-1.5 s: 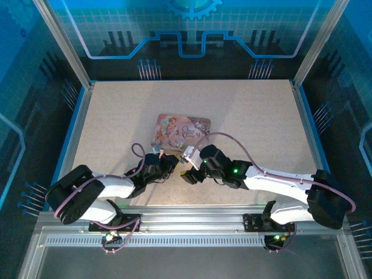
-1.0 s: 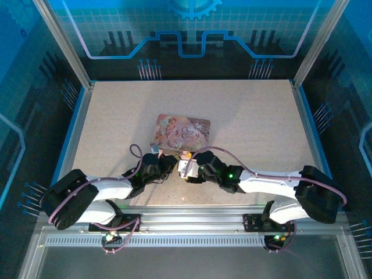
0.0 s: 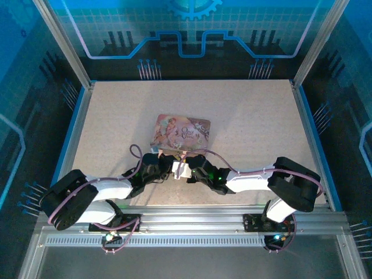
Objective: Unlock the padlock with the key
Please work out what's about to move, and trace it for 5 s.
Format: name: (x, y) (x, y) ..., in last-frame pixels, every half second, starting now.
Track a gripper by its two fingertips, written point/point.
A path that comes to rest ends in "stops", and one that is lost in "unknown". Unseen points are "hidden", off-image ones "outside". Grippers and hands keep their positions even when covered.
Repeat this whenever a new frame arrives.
small silver key: hidden hidden hidden (180, 162) (180, 163) (180, 163) (179, 163) (178, 163) (177, 163) (172, 160) (173, 159)
robot's left gripper: (178, 160)/(178, 159) (178, 160)/(178, 159) (178, 160)/(178, 159) (178, 159)/(178, 158) (178, 160)/(179, 159) (179, 161)/(180, 158) (175, 161)/(179, 155) (163, 158)/(170, 151) (155, 158)/(164, 150) (143, 141)/(155, 133) (149, 138)/(160, 133)
robot's right gripper: (183, 166)/(184, 160) (182, 163)/(183, 161) (183, 162)/(183, 162) (182, 162)/(182, 162) (182, 164)/(182, 164) (182, 164)/(182, 164) (183, 165)/(184, 165) (184, 164)/(185, 164) (184, 164)/(186, 164) (187, 162)/(193, 161) (188, 157)/(196, 155)

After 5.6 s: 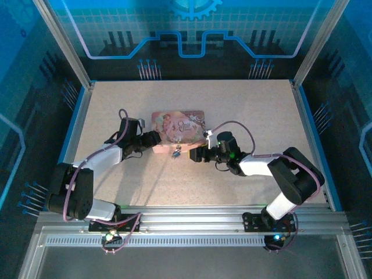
small blue padlock: (176, 153) (183, 151) (183, 151) (183, 151) (181, 151) (181, 151) (181, 152) (181, 154) stops
robot's left gripper: (150, 143)/(159, 139) (155, 149)/(164, 145) stops
robot's right gripper: (189, 152)/(197, 149) (191, 143)/(199, 140) (192, 147)/(201, 142) (184, 152)/(192, 149) (179, 151)/(187, 147) (179, 151)/(185, 147) (180, 151)/(185, 148) (181, 153)/(185, 150) (182, 155)/(185, 152) stops

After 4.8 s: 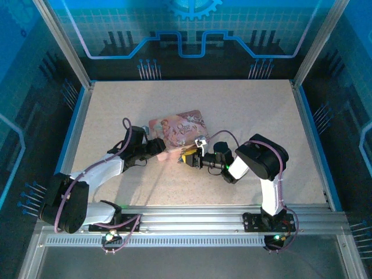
pink illustrated tin box: (178, 134) (179, 134) (180, 133) (184, 134) (185, 134) (185, 134) (186, 135) (186, 135) (188, 136) stops
small blue padlock: (182, 157) (183, 156) (185, 155) (191, 154) (193, 154) (193, 155) (194, 155) (194, 155) (196, 156) (199, 158) (201, 157)
small silver key: (179, 162) (180, 161) (182, 160) (189, 159) (191, 159) (191, 159) (192, 160) (192, 160) (194, 162) (196, 163) (198, 162)
robot's left gripper: (155, 150)/(164, 146) (158, 150)/(166, 146) (159, 151)/(168, 147) (166, 155)/(175, 151) (168, 156)/(177, 152) (168, 156)/(177, 152) (168, 156)/(177, 152) (168, 156)/(177, 152) (169, 157)/(177, 153) (171, 157)/(179, 153) (173, 158)/(181, 154)
robot's right gripper: (182, 156)/(185, 154) (183, 155)/(186, 152) (184, 155)/(188, 152) (190, 154)/(195, 151) (191, 154)/(196, 150) (194, 152)/(196, 151) (196, 152)/(197, 152) (196, 153)/(197, 153) (198, 154)/(198, 154) (201, 155)/(202, 155) (203, 154)/(203, 154)

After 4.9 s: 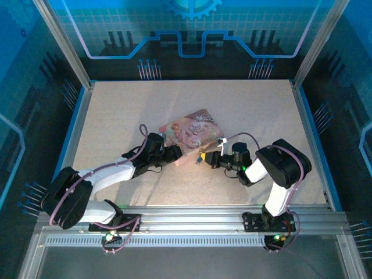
pink illustrated tin box: (191, 136) (189, 135) (189, 135) (188, 134) (187, 134) (186, 135) (184, 134) (180, 130) (177, 126) stops
small blue padlock: (200, 158) (203, 155) (203, 153) (204, 151) (204, 150) (205, 147) (208, 144) (217, 149) (220, 169) (218, 176) (215, 176)
small silver key: (197, 163) (199, 160) (200, 158) (201, 157) (201, 155) (202, 153) (205, 150) (215, 155) (221, 176) (219, 182) (216, 182)
robot's left gripper: (172, 157)/(180, 153) (175, 159)/(184, 155) (177, 159)/(185, 155) (177, 159)/(185, 155) (177, 159)/(186, 155) (179, 161)/(187, 157) (179, 162)/(188, 158) (169, 156)/(178, 151) (160, 152)/(170, 146) (156, 146)/(167, 141) (154, 147)/(165, 142)
robot's right gripper: (202, 154)/(203, 154) (205, 151)/(205, 151) (206, 149)/(206, 149) (206, 147)/(206, 147) (207, 145)/(207, 146) (207, 144)/(207, 144) (211, 139)/(211, 139) (219, 145)/(220, 145) (222, 165)/(222, 165) (218, 172)/(218, 172) (213, 171)/(215, 171)

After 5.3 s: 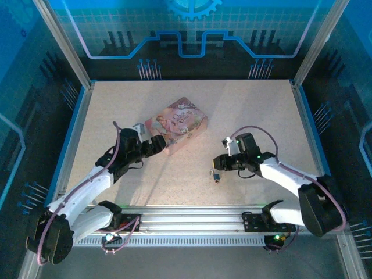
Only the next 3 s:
robot's left gripper: (149, 146)/(163, 141) (118, 132)/(138, 125) (107, 139)/(129, 133) (109, 140)/(131, 136) (113, 139)/(133, 136) (118, 134)/(138, 132) (118, 131)/(137, 129)
robot's right gripper: (213, 164)/(218, 163) (229, 142)/(247, 139) (248, 138)/(267, 139) (247, 135)/(266, 135) (240, 134)/(258, 131) (239, 131)/(258, 128) (239, 132)/(258, 128)

